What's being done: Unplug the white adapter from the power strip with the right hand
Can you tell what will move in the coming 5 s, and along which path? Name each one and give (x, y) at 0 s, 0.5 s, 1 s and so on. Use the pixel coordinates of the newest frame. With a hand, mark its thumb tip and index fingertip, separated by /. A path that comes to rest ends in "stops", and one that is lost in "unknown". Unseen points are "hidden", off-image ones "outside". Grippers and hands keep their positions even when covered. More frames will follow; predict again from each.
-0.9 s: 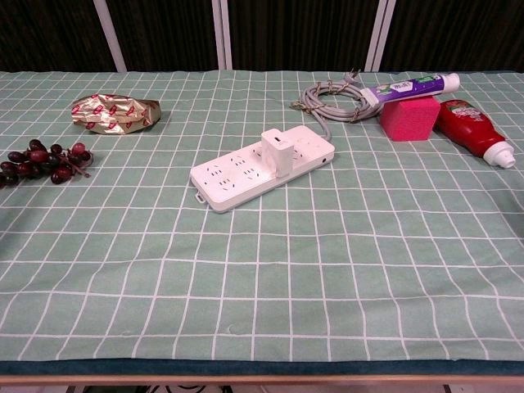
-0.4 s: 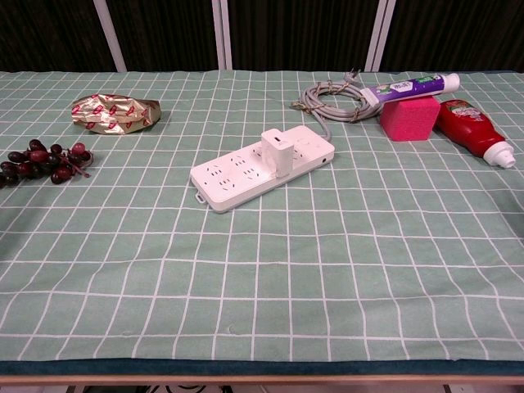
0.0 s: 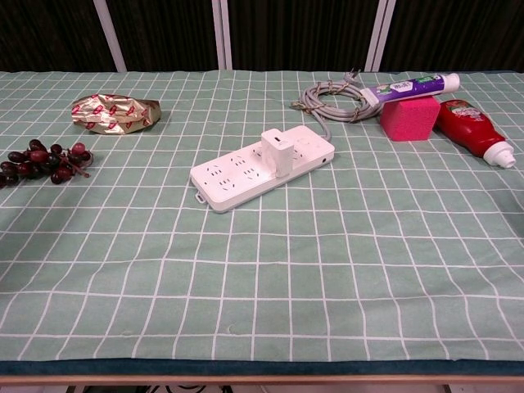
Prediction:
left hand: outside (35, 136)/(88, 67) (146, 168)/(192, 122) (194, 193)/(232, 161) (199, 203)/(234, 176) (201, 211)/(234, 184) stops
right hand: outside outside outside (482, 126)/(438, 23) (413, 148)/(361, 62) (370, 171)/(315, 95) (327, 166)/(278, 102) (307, 172)/(264, 120) (297, 182)/(263, 139) (289, 184)/(262, 148) (286, 181)/(263, 150)

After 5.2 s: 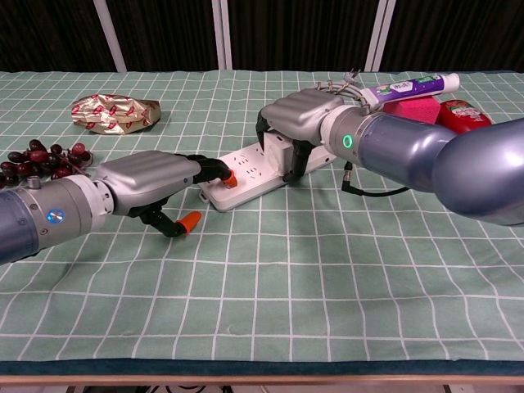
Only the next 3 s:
white adapter: (279, 153) (278, 152) (276, 147) (274, 136) (288, 103) (339, 99) (397, 169)
left hand: (200, 214)/(234, 185) (200, 215)/(233, 185) (199, 215)/(233, 186) (198, 215)/(232, 186) (196, 197)/(229, 166) (164, 106)/(189, 64) (67, 43)/(82, 0)
right hand: (285, 180)/(264, 151) (285, 179)/(262, 150) (283, 173)/(261, 144) (282, 162)/(259, 128) (295, 133)/(270, 93) (349, 122)/(322, 75) (427, 156)/(390, 106)

